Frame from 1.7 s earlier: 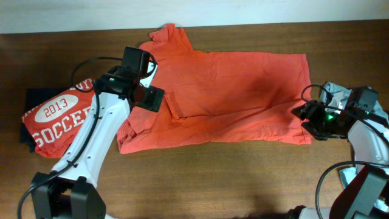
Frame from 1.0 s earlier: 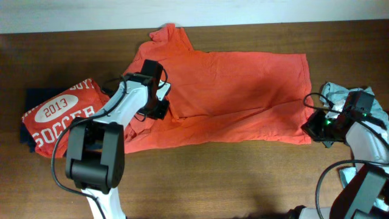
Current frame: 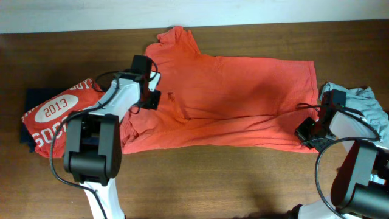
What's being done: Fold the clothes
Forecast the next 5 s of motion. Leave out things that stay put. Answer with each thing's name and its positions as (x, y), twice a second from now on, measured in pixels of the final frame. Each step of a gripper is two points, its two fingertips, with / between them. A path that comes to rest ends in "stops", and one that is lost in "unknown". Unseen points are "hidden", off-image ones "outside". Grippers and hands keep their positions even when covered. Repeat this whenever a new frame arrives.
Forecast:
robot's left gripper: (146, 101)/(146, 102) (152, 93)/(154, 94) (156, 99)/(158, 100) (144, 89)/(147, 90) (131, 83)/(138, 84) (141, 104)/(148, 105) (143, 111)/(149, 112) (128, 105)/(135, 106) (126, 100)/(136, 102) (136, 94)/(145, 96) (138, 92)/(147, 94)
robot's right gripper: (302, 143)/(303, 143) (304, 144)/(304, 144) (305, 148)/(306, 148) (308, 151)/(311, 154) (303, 139)/(312, 147) (299, 131)/(308, 138) (300, 131)/(304, 134) (306, 128)/(310, 130) (292, 139)/(295, 141) (273, 150)/(277, 152) (279, 159)/(282, 161)

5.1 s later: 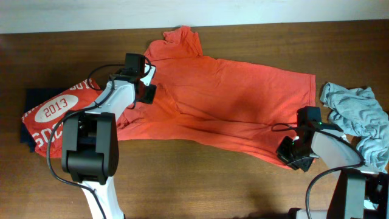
orange-red T-shirt: (214, 102) (214, 102) (214, 102) (214, 103) (215, 107) (217, 115) stops
robot's left gripper: (138, 91)/(147, 93) (131, 83)/(142, 87) (129, 79)/(140, 81) (138, 118)/(147, 118) (141, 137)/(147, 136) (151, 159)/(156, 158) (130, 113)/(156, 111) (142, 41)/(167, 49) (152, 51)/(172, 58) (158, 45)/(170, 50) (162, 37)/(162, 37)
robot's right gripper: (282, 161)/(286, 164) (294, 158)/(298, 161) (286, 127)/(294, 130) (275, 147)/(282, 151) (284, 153)/(289, 157) (296, 153)/(303, 159) (298, 125)/(313, 138) (292, 108)/(307, 118) (289, 111)/(305, 120) (289, 113)/(305, 121) (289, 114)/(304, 123)

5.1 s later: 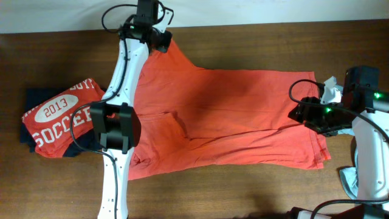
orange-red T-shirt: (218, 116) (218, 117) (219, 118) (220, 119) (220, 119) (220, 118) (221, 118) (222, 121) (222, 125) (222, 129) (222, 135)
robot's left gripper: (161, 38)/(161, 38) (169, 68)/(169, 68) (167, 72)/(167, 72) (167, 73)/(167, 73) (166, 73)/(166, 73) (166, 73)/(166, 73) (165, 62)/(165, 62) (158, 62)/(158, 62) (157, 58)/(157, 58) (153, 81)/(153, 81) (150, 110)/(150, 110)
robot's right gripper: (290, 114)/(305, 123) (296, 103)/(311, 110) (299, 78)/(316, 87) (313, 68)/(330, 74) (303, 70)/(319, 74) (299, 73)/(305, 74) (310, 74)/(311, 74) (313, 85)/(313, 85) (312, 83)/(312, 84) (311, 87)/(312, 87) (313, 103)/(314, 104)

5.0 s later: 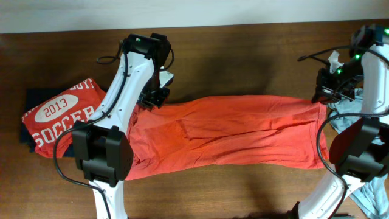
robot's left gripper: (150, 110)/(150, 110) (140, 121)/(140, 121) (127, 127)/(135, 128) (127, 99)/(131, 100) (78, 72)/(90, 73) (121, 103)/(150, 107) (138, 111)/(154, 114) (142, 125)/(154, 127) (141, 125)/(154, 127) (141, 119)/(155, 122) (141, 119)/(155, 121)
robot's right gripper: (313, 102)/(313, 103) (322, 118)/(322, 118) (328, 118)/(339, 120) (313, 100)/(321, 103) (349, 92)/(374, 99) (299, 118)/(320, 129) (282, 121)/(289, 126) (297, 118)/(304, 122) (313, 121)/(323, 129) (325, 128)/(336, 140) (311, 130)/(320, 140)

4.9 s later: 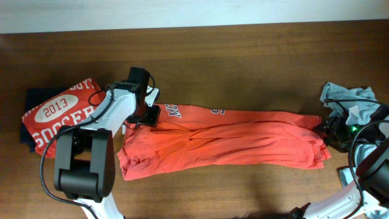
orange-red T-shirt: (218, 140) (216, 140) (236, 133) (239, 129) (216, 134) (207, 137) stops
robot's left gripper: (141, 119)/(155, 121) (141, 119)/(155, 121) (133, 72)/(150, 75) (108, 38)/(132, 43) (80, 25)/(110, 29) (73, 25)/(104, 28) stops
robot's right gripper: (312, 130)/(322, 140) (300, 133)/(305, 138) (320, 123)/(320, 123) (314, 92)/(315, 92) (230, 104)/(230, 104) (187, 127)/(198, 123) (199, 121)/(209, 118) (216, 139)/(219, 138) (174, 156)/(176, 154) (197, 149)/(213, 142) (195, 156)/(209, 147)

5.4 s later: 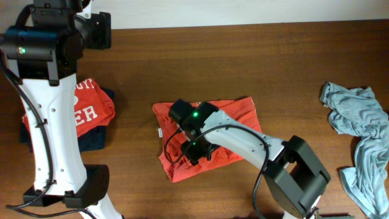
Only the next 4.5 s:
orange-red T-shirt: (207, 136) (206, 136) (205, 137) (203, 139) (201, 139) (194, 136) (188, 133) (186, 132) (186, 132) (181, 132)
robot's left gripper: (71, 23)/(106, 26) (71, 23)/(106, 26) (71, 23)/(106, 26) (71, 23)/(106, 26) (71, 23)/(106, 26) (71, 23)/(106, 26) (71, 23)/(106, 26) (108, 45)/(129, 49) (168, 116)/(177, 120) (144, 143)/(155, 143)
robot's right gripper: (193, 160)/(208, 149) (199, 160)/(202, 158) (179, 161)/(182, 159) (171, 158)/(183, 147) (171, 138)/(180, 132) (164, 124)/(165, 124) (148, 117)/(161, 114) (201, 97)/(216, 98) (232, 124)/(235, 124) (232, 134)/(235, 133)

